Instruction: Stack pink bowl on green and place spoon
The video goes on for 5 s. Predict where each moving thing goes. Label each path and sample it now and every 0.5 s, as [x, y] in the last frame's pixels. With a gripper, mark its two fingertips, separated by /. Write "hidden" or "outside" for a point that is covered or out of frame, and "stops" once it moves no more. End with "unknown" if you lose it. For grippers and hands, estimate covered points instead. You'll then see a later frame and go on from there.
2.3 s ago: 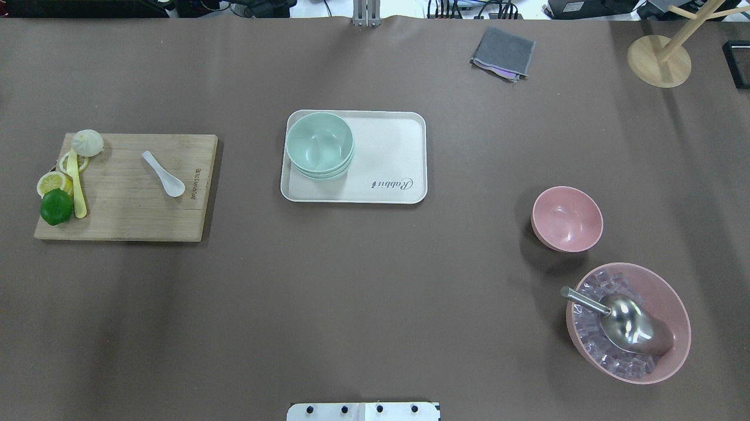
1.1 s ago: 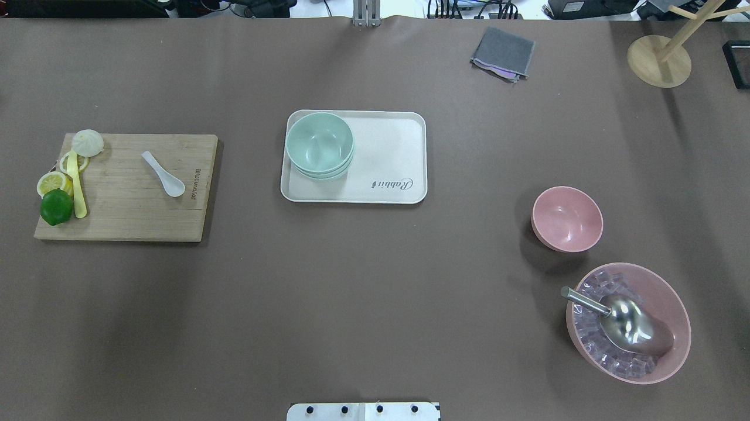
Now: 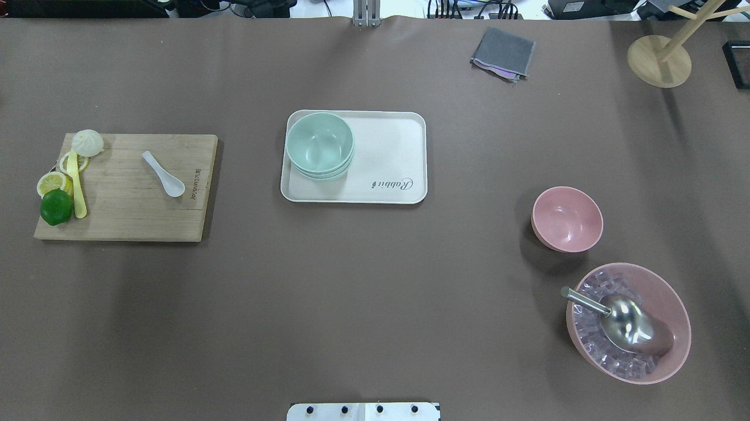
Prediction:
small pink bowl: [567, 219] [567, 219] [567, 219] [567, 219] [566, 219] [565, 219] [555, 196] [485, 152] [398, 112] [338, 108] [313, 124]
robot's right gripper: outside [663, 177]/[698, 166] [594, 187]/[633, 177] [577, 202]/[612, 195] [584, 207]/[604, 204] [587, 210]/[593, 208] [582, 193]/[584, 193] [519, 142]/[520, 142] [431, 115]/[433, 115] [363, 109]/[365, 110] [347, 132]/[349, 132]

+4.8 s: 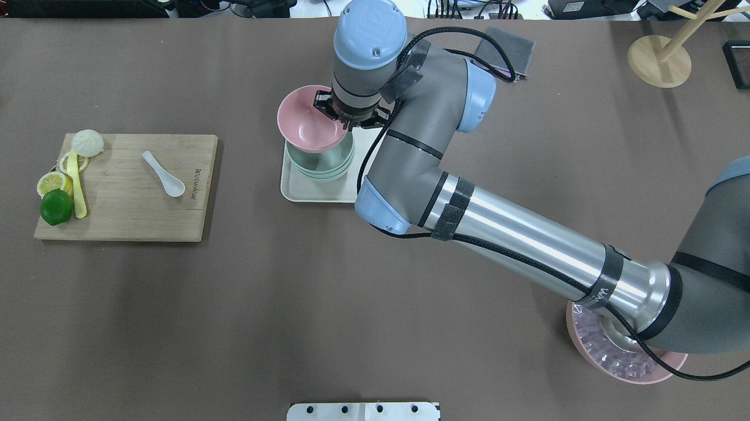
small pink bowl: [313, 118] [313, 135] [316, 139] stops
robot's left gripper: outside outside outside outside outside outside outside/[15, 123] [51, 122]/[95, 115] [89, 144]/[131, 128] [136, 170]/[176, 153] [152, 173]/[182, 161]
robot's right gripper: [348, 125]/[350, 126] [347, 141]/[349, 141] [349, 144]/[351, 144] [352, 145]/[354, 145] [352, 137]/[363, 139] [360, 119]/[403, 125] [464, 125]/[507, 120] [577, 112]/[618, 102] [692, 140]/[732, 126] [743, 151]/outside [748, 152]/outside

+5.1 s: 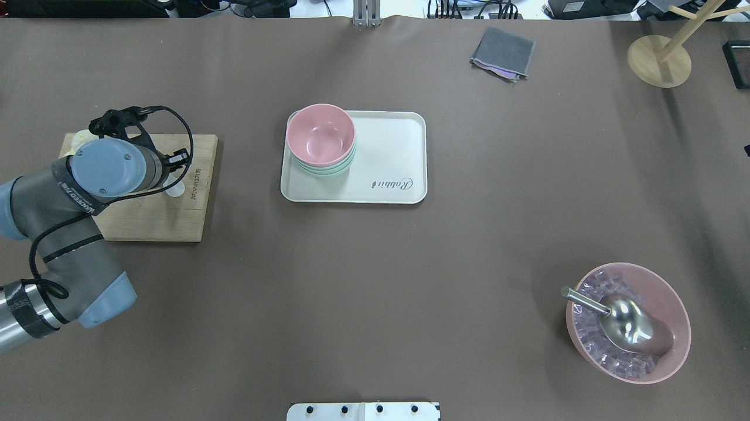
white soup spoon: [165, 175] [167, 174] [168, 173] [209, 149] [269, 113] [312, 98] [318, 119] [319, 131] stops
robot's left gripper: [149, 174]/[179, 163] [145, 176]/[170, 168] [162, 170]/[165, 169] [207, 142]/[210, 141] [266, 101]/[269, 99] [300, 91]/[303, 89] [304, 105]/[313, 99] [256, 127]/[302, 115] [128, 94]/[179, 107] outside outside
robot's right gripper: [749, 151]/outside [749, 152]/outside [749, 152]/outside outside outside outside outside outside outside outside outside

